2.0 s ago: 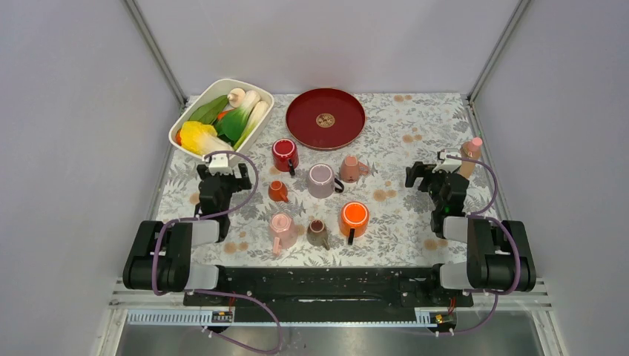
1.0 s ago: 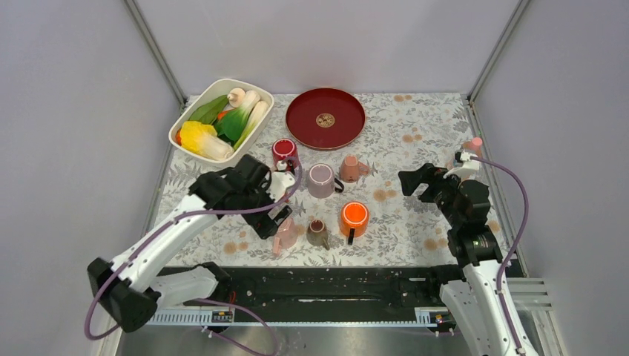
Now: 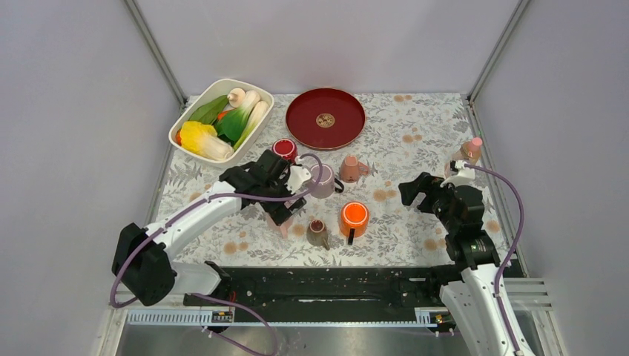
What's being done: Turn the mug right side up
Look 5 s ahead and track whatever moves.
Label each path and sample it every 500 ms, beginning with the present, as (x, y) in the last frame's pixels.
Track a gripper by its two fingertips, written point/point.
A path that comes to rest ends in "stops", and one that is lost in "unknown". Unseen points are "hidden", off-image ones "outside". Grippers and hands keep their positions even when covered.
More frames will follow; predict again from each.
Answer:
pale pink mug: (280, 218) hidden (277, 211) (271, 210) (282, 188) (292, 169) (294, 168) (297, 147) hidden (348, 117) (347, 115)
robot's left gripper: (272, 196)/(288, 219) (296, 214)/(282, 241) (292, 226)/(281, 233) (285, 226)/(282, 228) (285, 164)/(286, 168) (295, 150)/(297, 154) (299, 144)/(301, 147) (245, 117)/(274, 133) (243, 144)/(270, 158) (244, 145)/(270, 160) (249, 148)/(272, 164)
robot's right gripper: (400, 184)/(424, 189) (391, 189)/(414, 190) (387, 190)/(409, 189) (386, 190)/(408, 189) (376, 168)/(394, 164) (317, 160)/(325, 146) (298, 177)/(299, 176) (305, 132)/(307, 130) (340, 124)/(342, 122) (346, 130)/(347, 128) (338, 129)/(348, 116)

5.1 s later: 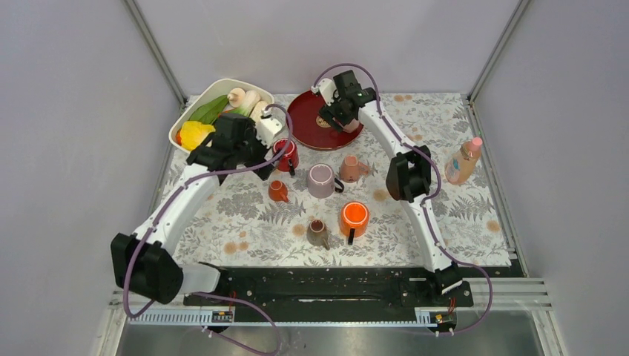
red mug: (285, 155) hidden hidden hidden (281, 136) (287, 115) (294, 106) hidden hidden hidden hidden
robot's left gripper: (256, 147)/(276, 167) (298, 157)/(291, 177) (299, 162)/(290, 173) (292, 162)/(291, 163) (283, 110)/(285, 112) (293, 98)/(295, 100) (262, 86)/(284, 98) (240, 140)/(262, 147) (241, 141)/(262, 149) (253, 147)/(272, 160) (262, 152)/(279, 168)
robot's right gripper: (335, 128)/(348, 113) (342, 107)/(364, 90) (360, 131)/(383, 119) (357, 128)/(379, 115) (347, 114)/(368, 101) (291, 128)/(299, 121) (293, 115)/(294, 114) (324, 137)/(324, 136) (326, 139)/(327, 137) (324, 143)/(327, 136) (314, 137)/(325, 116)

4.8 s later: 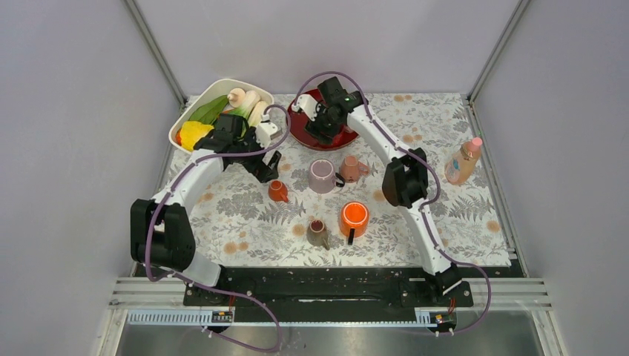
pale pink mug: (347, 115) (349, 115) (349, 113) (347, 114) (338, 120) (329, 126) stops
red mug: hidden (326, 128) (328, 129) (330, 130) (325, 139) (319, 148) stops
small burnt-orange cup: (278, 192) (278, 192) (278, 192) (278, 192) (278, 192) (278, 192) (277, 196) (275, 196) (273, 195) (257, 154) (263, 144)
round dark red tray: (325, 118) (325, 118) (325, 118) (323, 120) (315, 130) (305, 139) stops
robot's left gripper: (262, 159)/(278, 176) (284, 123)/(291, 144) (296, 126)/(293, 145) (299, 143)/(297, 148) (294, 161)/(293, 165) (290, 173)/(289, 180) (291, 157)/(287, 176) (294, 193)/(287, 207) (287, 196)/(286, 197) (267, 146)/(268, 148) (272, 131)/(273, 132)
robot's right gripper: (320, 143)/(327, 127) (326, 134)/(345, 114) (366, 157)/(391, 142) (375, 164)/(402, 150) (377, 164)/(404, 151) (374, 167)/(401, 154) (372, 172)/(398, 158) (370, 174)/(395, 159) (368, 175)/(392, 160) (347, 179)/(367, 161) (270, 174)/(278, 158)

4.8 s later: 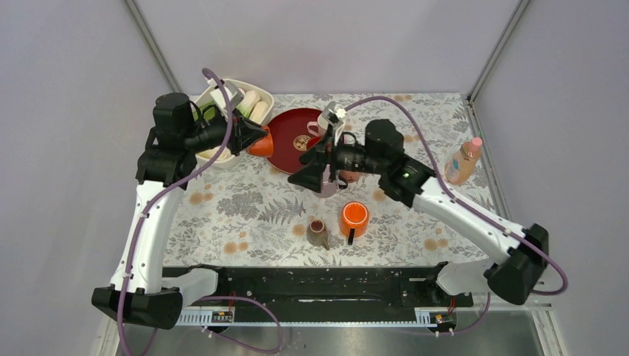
small burnt-orange cup: (259, 144) (269, 146) (263, 138) hidden hidden hidden hidden (286, 158) (286, 158) (286, 158) hidden
robot's left gripper: (265, 129)/(267, 131) (275, 130)/(276, 131) (238, 116)/(259, 127) (197, 157)/(222, 153) (201, 155)/(225, 153) (203, 154)/(227, 152) (207, 152)/(231, 153) (277, 155)/(289, 183) (340, 238)/(325, 259) (328, 235)/(323, 242) (317, 213)/(316, 215)
robot's right gripper: (289, 178)/(299, 158) (266, 165)/(272, 151) (262, 148)/(262, 148) (285, 162)/(285, 161) (290, 166)/(289, 165) (292, 167)/(292, 166) (294, 168)/(291, 152) (308, 132)/(322, 104) (385, 168)/(413, 158) (380, 169)/(408, 160) (380, 167)/(409, 158)

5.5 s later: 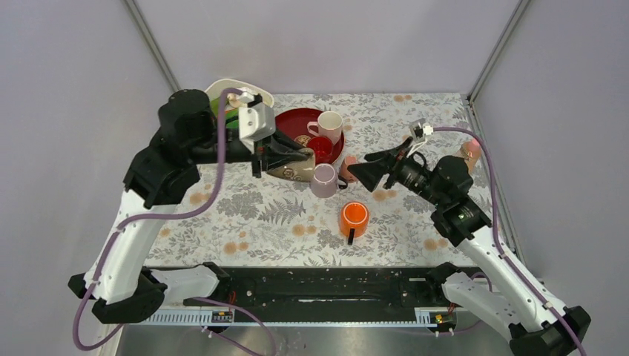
brown patterned mug: (292, 166) (297, 180) (297, 181) (303, 176) (309, 170) (316, 164) (298, 139) (283, 114) (275, 117) (273, 135) (273, 141)
robot's left gripper: (310, 150)/(310, 153) (315, 164)/(315, 167) (317, 165)/(317, 168) (299, 131)/(310, 166) (282, 149)/(307, 170) (302, 151)/(313, 161) (302, 145)/(303, 146) (262, 97)/(263, 97) (269, 119)/(270, 119) (265, 140)/(266, 140) (258, 138)/(274, 137)
robot's right gripper: (349, 166)/(364, 155) (322, 188)/(324, 169) (309, 173)/(309, 172) (320, 173)/(320, 173) (330, 174)/(330, 174) (324, 164)/(324, 164) (317, 154)/(325, 153) (305, 136)/(334, 133) (344, 148)/(374, 146) (349, 164)/(380, 161) (342, 200)/(366, 188)

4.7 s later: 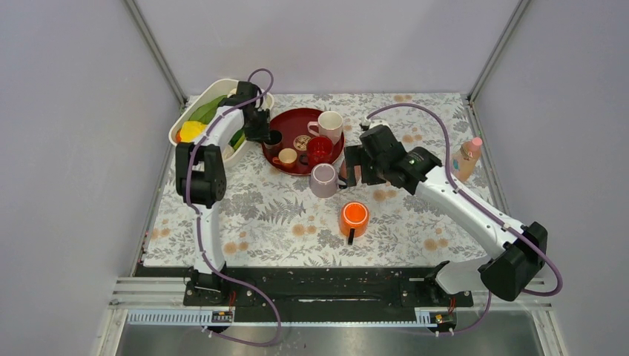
large bright orange mug: (354, 220) (354, 220) (354, 220) hidden (354, 214) (333, 152) (317, 113) (312, 118) (308, 116) (305, 104) (285, 92)
robot's left gripper: (262, 142)/(270, 141) (253, 120)/(273, 121) (247, 124)/(269, 127) (255, 129)/(276, 131) (263, 138)/(280, 141) (292, 122)/(301, 131) (272, 106)/(284, 142) (288, 98)/(293, 113) (296, 108)/(298, 114) (303, 104)/(303, 106) (272, 84)/(273, 86)
robot's right gripper: (349, 178)/(378, 174) (349, 203)/(375, 193) (351, 227)/(379, 227) (348, 230)/(367, 230) (356, 229)/(359, 229) (338, 175)/(341, 173) (324, 137)/(327, 137) (320, 140)/(322, 140) (313, 141)/(315, 141) (313, 129)/(335, 131) (355, 128)/(384, 131)

